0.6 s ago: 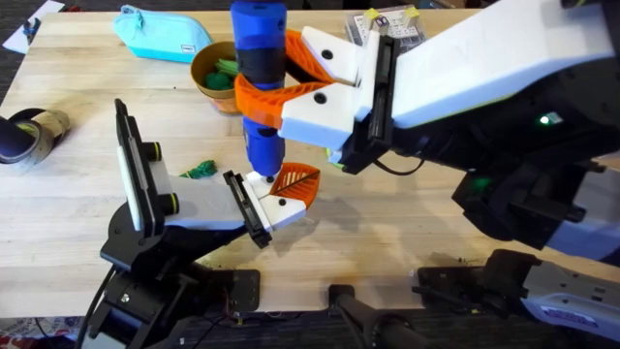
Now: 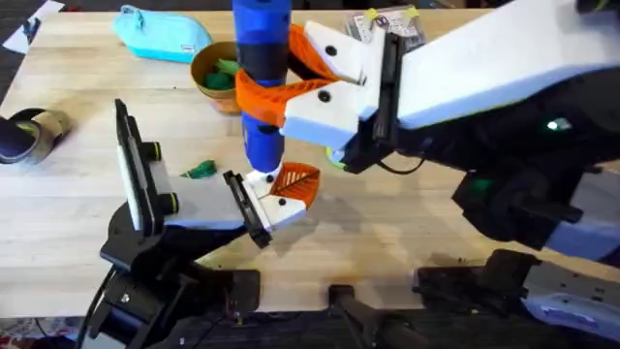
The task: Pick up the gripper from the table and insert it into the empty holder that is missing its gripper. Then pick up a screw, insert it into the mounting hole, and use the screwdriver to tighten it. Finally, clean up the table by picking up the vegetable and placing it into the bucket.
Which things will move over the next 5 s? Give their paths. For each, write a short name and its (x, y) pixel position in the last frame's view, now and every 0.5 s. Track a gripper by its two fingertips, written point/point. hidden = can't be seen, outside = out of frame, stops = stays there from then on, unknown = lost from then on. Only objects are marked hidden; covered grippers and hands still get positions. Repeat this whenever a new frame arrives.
blue electric screwdriver: (263, 79) (265, 81) (267, 84) (268, 87) (264, 90) (310, 49) (340, 73) (392, 133) hidden (408, 118) (408, 118)
right gripper: (238, 76)/(252, 46) (240, 78)/(254, 48) (242, 80)/(257, 51) (243, 81)/(258, 53) (240, 89)/(254, 59) (290, 39)/(316, 9) (316, 70)/(331, 45) (367, 130)/(376, 112) (375, 134)/(383, 106) (375, 137)/(400, 78) (377, 121)/(411, 66)

